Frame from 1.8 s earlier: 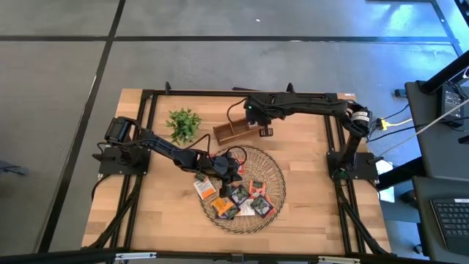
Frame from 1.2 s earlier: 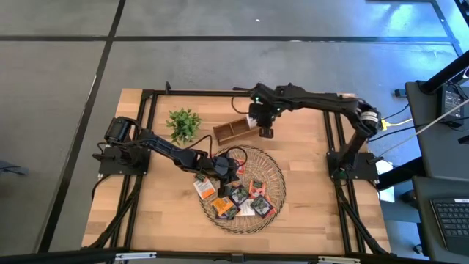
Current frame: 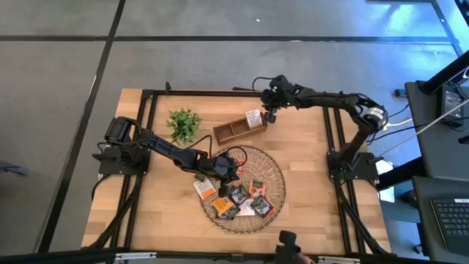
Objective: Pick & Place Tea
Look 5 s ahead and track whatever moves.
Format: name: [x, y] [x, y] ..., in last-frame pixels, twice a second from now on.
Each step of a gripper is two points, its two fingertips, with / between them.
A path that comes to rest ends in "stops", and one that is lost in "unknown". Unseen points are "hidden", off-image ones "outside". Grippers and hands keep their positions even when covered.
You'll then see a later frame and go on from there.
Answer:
white tea packet: [254, 119] [254, 124] [255, 129] stops
robot's left gripper: [240, 179]/[240, 179] [240, 179]/[240, 179] [240, 179]/[240, 179] [240, 179]/[240, 179] [240, 178]/[240, 178] [246, 188]/[246, 188] [241, 185]/[241, 185] [236, 175]/[236, 175] [227, 166]/[227, 166] [229, 162]/[229, 163] [228, 159]/[232, 164]
robot's right gripper: [262, 106]/[263, 103] [263, 115]/[263, 112] [264, 125]/[264, 122] [265, 124]/[265, 120] [266, 161]/[265, 158] [264, 170]/[264, 166] [260, 168]/[259, 164] [255, 169]/[255, 165] [245, 172]/[244, 168] [239, 172]/[239, 168] [240, 170]/[240, 166]

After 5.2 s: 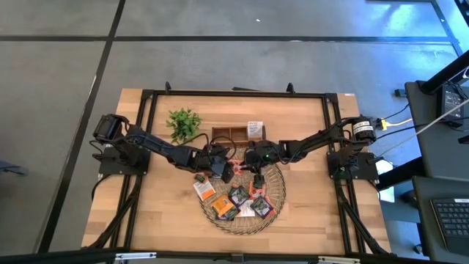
red tea packet: [235, 167] [235, 167] [234, 167] [234, 167] [234, 167] [234, 167] [234, 167] [234, 167] [234, 168] [237, 167] [242, 160]
robot's left gripper: [229, 159]/[234, 165] [229, 159]/[234, 165] [229, 159]/[234, 165] [222, 167]/[229, 171] [222, 167]/[229, 170] [228, 166]/[233, 169] [225, 167]/[229, 168] [228, 167]/[229, 168] [229, 167]/[229, 167] [230, 167]/[230, 167] [243, 159]/[243, 159]
robot's right gripper: [240, 170]/[240, 166] [242, 168]/[242, 165] [242, 170]/[242, 167] [242, 170]/[242, 167] [242, 171]/[242, 167] [242, 171]/[242, 168] [242, 171]/[242, 168] [242, 171]/[242, 168] [242, 171]/[242, 168] [242, 169]/[241, 165] [266, 171]/[265, 168]

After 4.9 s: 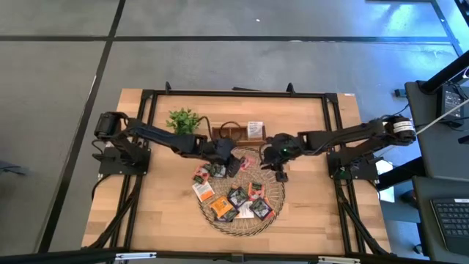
red tea packet: [243, 163] [241, 148] [239, 133] [238, 128] [236, 126] [236, 127] stops
robot's left gripper: [240, 161]/[241, 161] [239, 138]/[239, 138] [236, 128]/[236, 128] [236, 126]/[236, 126] [235, 125]/[235, 125] [234, 124]/[234, 124] [234, 122]/[234, 123] [234, 118]/[235, 121] [238, 141]/[238, 144] [225, 168]/[226, 172] [215, 169]/[217, 172]
robot's right gripper: [262, 170]/[261, 166] [270, 178]/[269, 174] [267, 174]/[267, 170] [265, 175]/[265, 171] [265, 177]/[265, 173] [265, 177]/[264, 173] [265, 177]/[264, 173] [265, 177]/[265, 173] [264, 177]/[264, 173] [249, 177]/[248, 173] [240, 179]/[239, 175]

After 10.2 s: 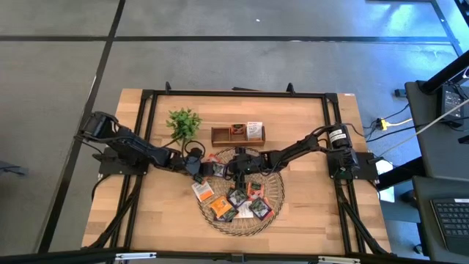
dark purple tea packet: [218, 169] [218, 169] [218, 169] [218, 169] [218, 169] [218, 169] [218, 169] [218, 169] [218, 169] [219, 167] [228, 159]
robot's left gripper: [213, 173]/[215, 173] [214, 171]/[216, 171] [207, 170]/[211, 170] [208, 168]/[212, 168] [210, 167]/[214, 167] [210, 167]/[214, 167] [210, 167]/[214, 167] [214, 170]/[217, 170] [216, 169]/[217, 169] [218, 167]/[218, 167] [225, 157]/[225, 157]
robot's right gripper: [229, 175]/[229, 167] [229, 175]/[229, 167] [229, 175]/[229, 167] [229, 175]/[229, 167] [228, 175]/[229, 167] [228, 175]/[229, 167] [228, 175]/[229, 167] [228, 175]/[229, 167] [228, 175]/[229, 167] [232, 174]/[231, 166] [253, 173]/[252, 165]

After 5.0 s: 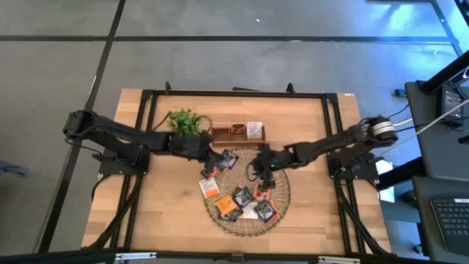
dark purple tea packet: [228, 159] [224, 140] [223, 131] [222, 130] [222, 130] [224, 129] [224, 130] hidden [224, 130] stops
robot's left gripper: [225, 157]/[225, 157] [224, 128]/[224, 128] [222, 128]/[222, 128] [222, 126]/[222, 126] [222, 126]/[222, 126] [225, 124]/[225, 125] [224, 121]/[224, 124] [223, 115]/[224, 119] [230, 157]/[230, 161] [234, 171]/[235, 175] [230, 170]/[231, 174]
robot's right gripper: [253, 173]/[252, 165] [261, 170]/[261, 162] [262, 170]/[262, 161] [262, 168]/[262, 160] [262, 169]/[262, 160] [262, 169]/[262, 160] [262, 169]/[262, 160] [262, 169]/[262, 160] [262, 169]/[262, 160] [258, 168]/[259, 159] [254, 166]/[254, 157]

